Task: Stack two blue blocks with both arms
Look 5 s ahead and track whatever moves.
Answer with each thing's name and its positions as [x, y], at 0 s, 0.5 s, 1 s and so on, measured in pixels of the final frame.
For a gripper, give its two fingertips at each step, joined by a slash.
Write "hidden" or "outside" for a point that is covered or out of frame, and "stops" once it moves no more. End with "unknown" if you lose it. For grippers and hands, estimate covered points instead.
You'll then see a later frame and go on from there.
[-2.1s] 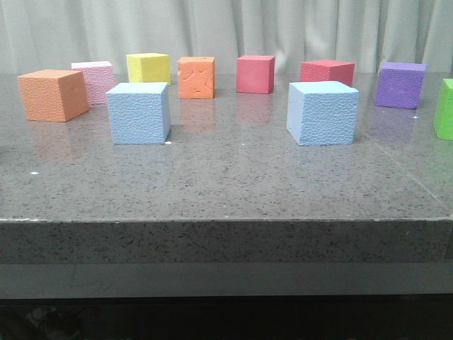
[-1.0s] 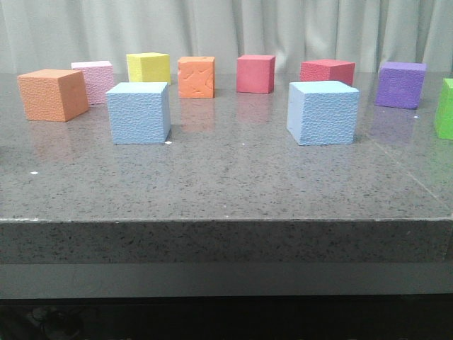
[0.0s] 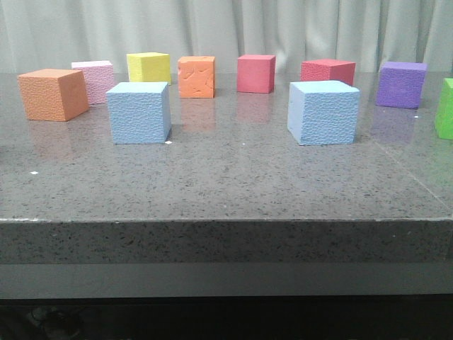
light blue foam block: [323, 113] [323, 113] [323, 113] [323, 113] [318, 109] [305, 100] [271, 84] [252, 90] [244, 105] [237, 117] [237, 117]
robot's right gripper: outside outside [368, 11]/[429, 13] [294, 53]/[354, 51] [289, 91]/[344, 92] [288, 107]/[329, 108] [246, 74]/[275, 69] [220, 103]/[227, 88] [220, 124]/[223, 104] [211, 91]/[219, 71] outside

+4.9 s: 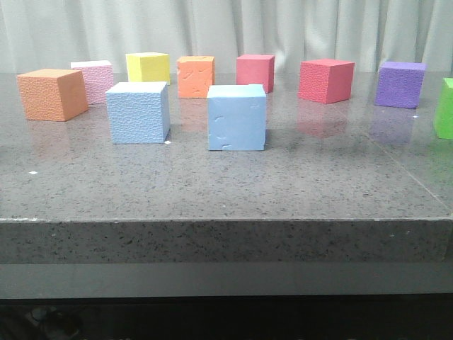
light blue foam block: [139, 113] [139, 113] [139, 113] [139, 113] [139, 113] [139, 112] [132, 97] [183, 12] [221, 28] [242, 35] [239, 40]
robot's left gripper: outside outside outside [73, 2]/[130, 2] [108, 63]/[164, 67] [122, 107]/[169, 112] [121, 88]/[154, 94] outside/[201, 7] [223, 4]/[231, 15] [245, 21]/[252, 28] [241, 26]/[246, 35]

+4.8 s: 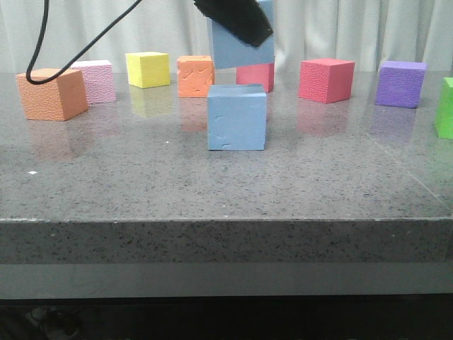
light blue foam block: [241, 33] [236, 50] [236, 55] [236, 60] [236, 64] stops
robot's left gripper: [242, 22]/[247, 30] [238, 39]/[241, 48] [241, 40]/[242, 50] [241, 43]/[243, 55] [241, 40]/[243, 53] outside outside outside outside outside outside

